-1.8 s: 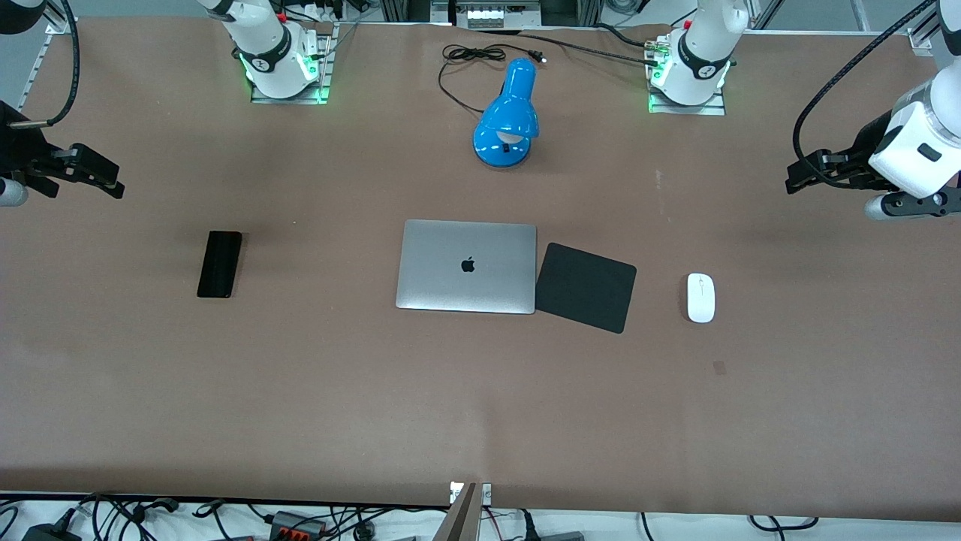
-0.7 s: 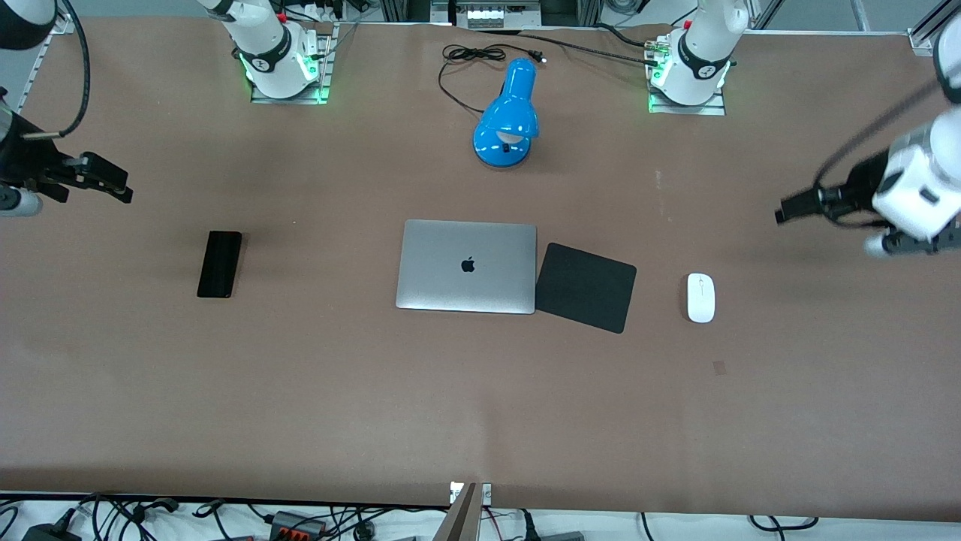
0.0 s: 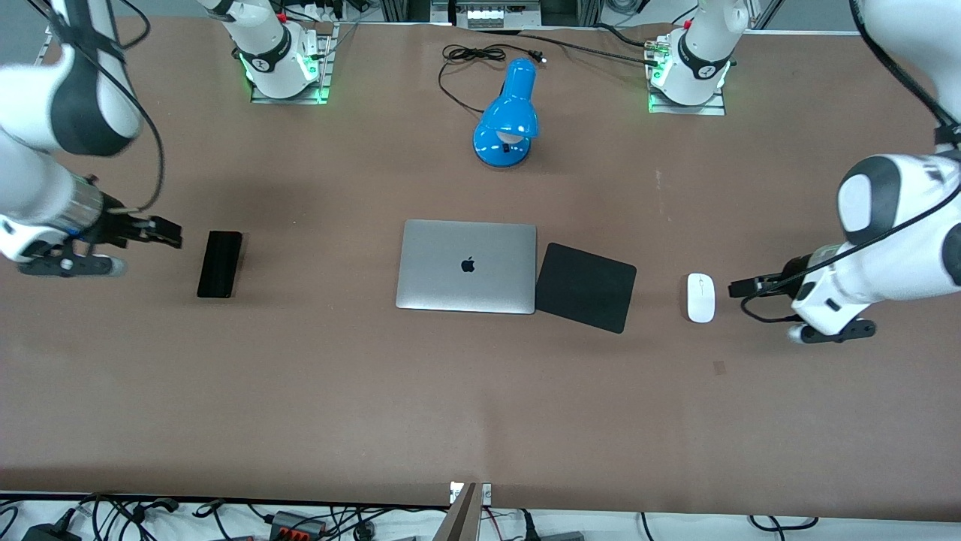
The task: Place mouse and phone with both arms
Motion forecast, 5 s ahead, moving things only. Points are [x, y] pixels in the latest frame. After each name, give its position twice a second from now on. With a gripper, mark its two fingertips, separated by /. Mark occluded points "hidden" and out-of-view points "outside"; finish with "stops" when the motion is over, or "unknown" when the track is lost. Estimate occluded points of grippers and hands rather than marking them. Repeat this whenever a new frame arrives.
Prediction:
black phone: [219, 264] [219, 264] [219, 264] [219, 264] [219, 264] [219, 264] [219, 264] [219, 264] [218, 263] [224, 267] [240, 270]
robot's left gripper: [731, 291]/[773, 287] [714, 298]/[759, 297] [689, 299]/[730, 305] [683, 293]/[722, 301] [680, 296]/[719, 304] [685, 295]/[724, 304] [685, 295]/[723, 303] [684, 295]/[721, 303] [686, 296]/[718, 303] stops
robot's right gripper: [128, 243]/[177, 243] [167, 261]/[210, 262] [186, 268]/[225, 271] [200, 265]/[238, 269] [202, 265]/[239, 269] [200, 266]/[238, 269] [198, 263]/[235, 267] [199, 262]/[235, 266] [202, 262]/[232, 265] [197, 263]/[228, 263] [223, 273]/[256, 269]

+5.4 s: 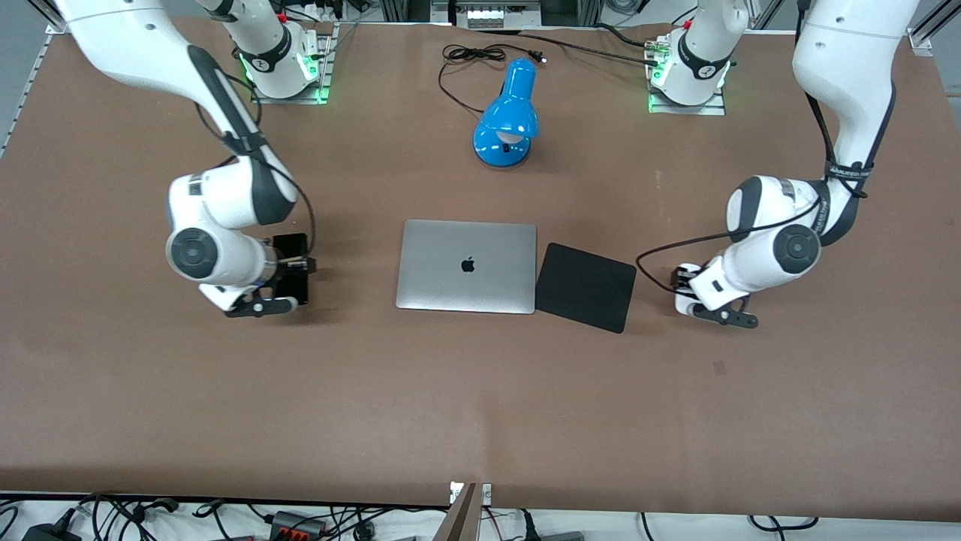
black phone: [290, 269] [325, 269] [354, 266] [360, 267] [367, 267] stops
white computer mouse: [688, 289] [630, 275] [598, 272] [592, 279] stops
robot's left gripper: [675, 286]/[701, 292] [611, 270]/[636, 272] [583, 270]/[608, 272] [578, 278]/[602, 280] [572, 280]/[610, 282] [608, 279]/[649, 279] [731, 246]/[781, 236] [774, 203]/[830, 197] [763, 197]/[818, 192] [772, 202]/[828, 196] [774, 209]/[831, 203]
robot's right gripper: [273, 272]/[306, 269] [310, 269]/[342, 269] [338, 265]/[369, 266] [344, 267]/[374, 269] [350, 266]/[380, 268] [355, 266]/[385, 267] [352, 265]/[388, 269] [331, 272]/[372, 277] [232, 276]/[281, 288] [161, 279]/[216, 288] [72, 274]/[133, 280]

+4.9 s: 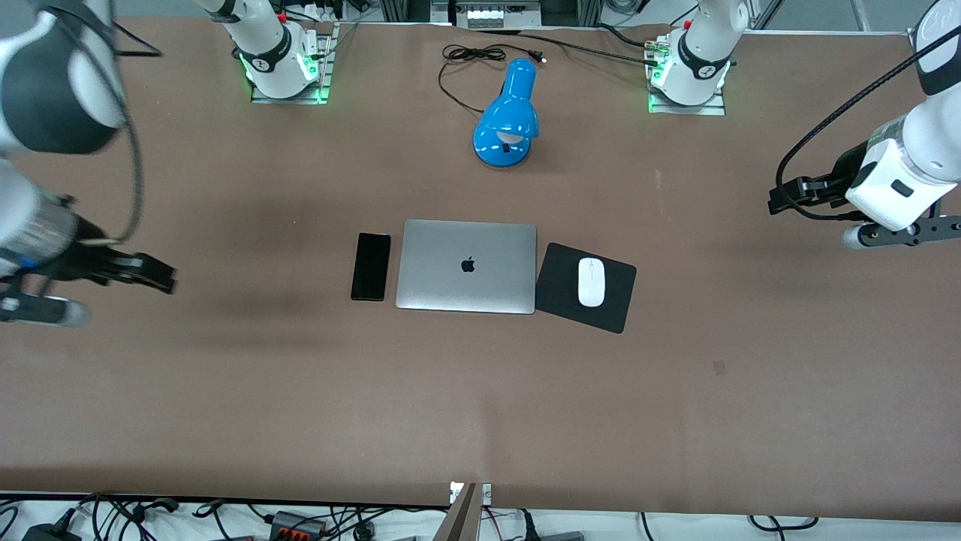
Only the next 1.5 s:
robot's right gripper: [111, 279]/[169, 287] [13, 268]/[79, 270] [33, 261]/[98, 260] [47, 235]/[110, 235]

